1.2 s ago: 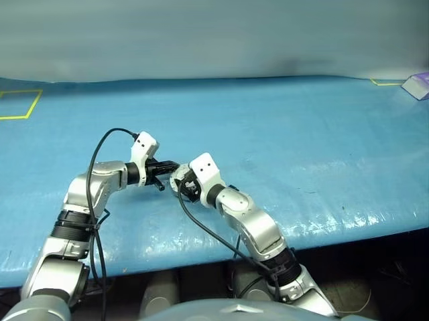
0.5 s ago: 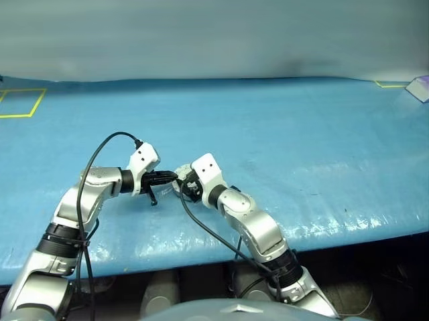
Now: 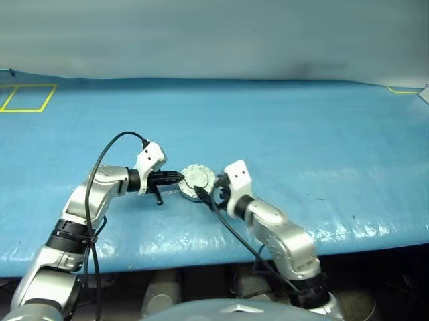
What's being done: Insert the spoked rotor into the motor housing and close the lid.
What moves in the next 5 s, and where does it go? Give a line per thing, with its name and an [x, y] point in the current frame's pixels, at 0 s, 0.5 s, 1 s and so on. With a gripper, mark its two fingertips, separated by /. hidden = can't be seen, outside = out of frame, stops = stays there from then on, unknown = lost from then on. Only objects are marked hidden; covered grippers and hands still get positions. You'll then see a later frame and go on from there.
round silver motor housing: [198, 183] [198, 182] [198, 182] [198, 181] [194, 184] [205, 164] [201, 156] [193, 156] [185, 159] [183, 161] [176, 163]
left gripper: [185, 177]/[180, 180] [186, 177]/[180, 180] [185, 177]/[180, 180] [184, 179]/[180, 182] [182, 177]/[178, 181] [164, 176]/[162, 183] [168, 169]/[168, 179] [177, 161]/[180, 173] [179, 164]/[183, 177] [182, 158]/[183, 174] [178, 157]/[177, 173]
right gripper: [194, 186]/[216, 175] [221, 181]/[225, 187] [203, 183]/[208, 190] [207, 181]/[210, 189] [201, 189]/[205, 196] [211, 171]/[215, 179] [205, 165]/[209, 173] [194, 168]/[198, 176] [188, 171]/[193, 179] [187, 173]/[191, 181] [187, 183]/[191, 190]

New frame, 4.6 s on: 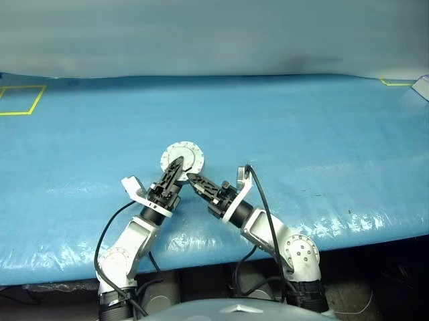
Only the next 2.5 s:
round silver motor housing: [182, 161] [175, 164] [158, 138] [156, 130] [147, 139] [152, 137]
left gripper: [183, 156]/[182, 173] [177, 157]/[176, 173] [161, 130]/[160, 142] [160, 128]/[159, 138] [150, 159]/[154, 165] [138, 177]/[166, 185]
right gripper: [186, 173]/[190, 181] [187, 185]/[192, 192] [204, 191]/[227, 180] [203, 194]/[226, 182] [207, 193]/[230, 181] [227, 191]/[251, 179]

